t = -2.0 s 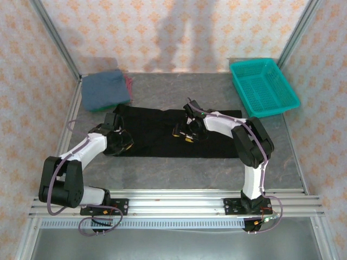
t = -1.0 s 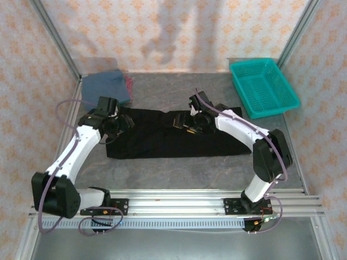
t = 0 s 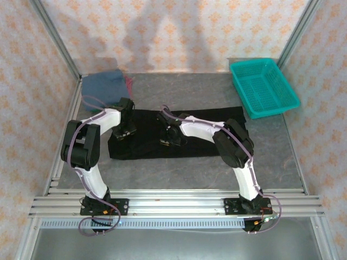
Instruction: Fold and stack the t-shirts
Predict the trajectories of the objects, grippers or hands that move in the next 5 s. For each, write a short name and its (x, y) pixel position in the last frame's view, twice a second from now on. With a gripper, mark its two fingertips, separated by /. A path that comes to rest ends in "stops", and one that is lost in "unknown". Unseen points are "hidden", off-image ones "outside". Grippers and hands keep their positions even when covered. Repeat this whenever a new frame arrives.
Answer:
black t-shirt: (179, 133) (179, 133) (179, 133) (179, 133) (179, 129) (182, 125) (179, 128) stops
robot's left gripper: (122, 137)/(130, 133) (122, 135)/(130, 132) (112, 108)/(125, 101) (119, 137)/(119, 136) (133, 137)/(133, 137) (145, 108)/(145, 108) (162, 93)/(163, 93) (170, 85)/(178, 78) (132, 62)/(146, 53) (132, 174)/(145, 168) (141, 177)/(150, 171)
robot's right gripper: (166, 143)/(167, 144) (169, 144)/(177, 147) (213, 113)/(227, 119) (237, 137)/(237, 137) (232, 145)/(232, 145) (212, 161)/(212, 161) (163, 165)/(163, 165) (155, 160)/(162, 165) (204, 139)/(216, 148) (198, 178)/(209, 183) (196, 179)/(205, 183)

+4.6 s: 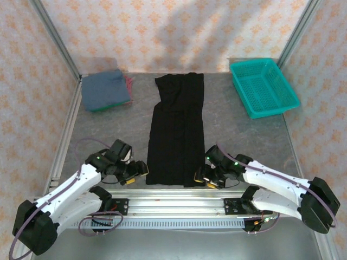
black t-shirt: (178, 131) (178, 131) (178, 131) (178, 124) (179, 117) (179, 111) (178, 109) stops
robot's left gripper: (134, 179)/(146, 173) (142, 180)/(152, 174) (153, 179)/(157, 177) (151, 174)/(151, 174) (155, 143)/(155, 143) (158, 114)/(158, 114) (157, 107)/(157, 107) (156, 101)/(157, 100) (134, 49)/(141, 38) (134, 127)/(145, 120) (144, 138)/(153, 132)
robot's right gripper: (197, 180)/(208, 184) (195, 178)/(205, 183) (200, 181)/(204, 183) (202, 177)/(202, 177) (200, 150)/(200, 150) (200, 123)/(201, 123) (203, 114)/(203, 114) (197, 107)/(201, 110) (210, 54)/(217, 66) (205, 132)/(213, 143) (198, 135)/(204, 144)

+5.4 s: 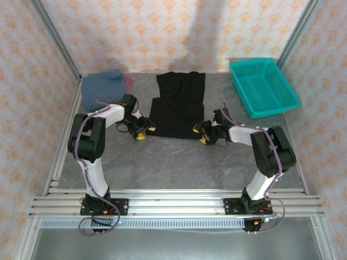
black t-shirt: (178, 106) (178, 106) (180, 116) (181, 129) (182, 128) (182, 122) (182, 121) (182, 119) stops
robot's left gripper: (145, 136)/(153, 130) (151, 132)/(152, 131) (148, 137)/(148, 137) (146, 156)/(146, 156) (148, 130)/(148, 130) (153, 111)/(153, 111) (155, 103)/(155, 103) (151, 91)/(159, 84) (126, 77)/(142, 70) (142, 109)/(156, 107) (151, 109)/(165, 106)
robot's right gripper: (195, 130)/(200, 138) (197, 134)/(198, 135) (201, 140)/(202, 140) (205, 166)/(205, 167) (208, 143)/(209, 143) (212, 121)/(212, 121) (210, 112)/(210, 112) (207, 91)/(213, 100) (213, 90)/(228, 99) (206, 127)/(222, 133) (202, 114)/(216, 120)

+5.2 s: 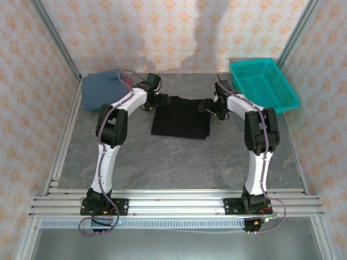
black t-shirt: (182, 118) (180, 114) (178, 111) (173, 105) (159, 96) (141, 84) (126, 71) (113, 71) (108, 78) (106, 87) (105, 86)
robot's left gripper: (154, 107)/(167, 104) (161, 106)/(170, 104) (176, 106)/(176, 106) (162, 79)/(162, 79) (153, 74)/(153, 74) (138, 64)/(138, 63) (119, 49)/(120, 49) (103, 49)/(103, 49) (92, 63)/(92, 63) (77, 81)/(83, 77) (73, 76)/(84, 63)
robot's right gripper: (201, 110)/(214, 116) (200, 109)/(211, 115) (199, 108)/(211, 114) (196, 93)/(206, 102) (194, 90)/(204, 100) (194, 89)/(204, 100) (194, 89)/(203, 99) (193, 90)/(203, 101) (193, 90)/(203, 102) (194, 92)/(203, 104) (194, 97)/(205, 109)

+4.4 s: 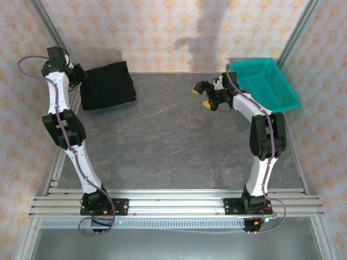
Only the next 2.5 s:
robot's left gripper: (83, 77)/(83, 77) (76, 85)/(87, 72) (66, 59)/(80, 46) (91, 94)/(111, 86) (94, 132)/(113, 125) (102, 126)/(121, 123)
robot's right gripper: (194, 91)/(203, 103) (193, 97)/(203, 109) (202, 90)/(216, 100) (247, 97)/(263, 108) (242, 119)/(259, 127) (239, 118)/(257, 124)

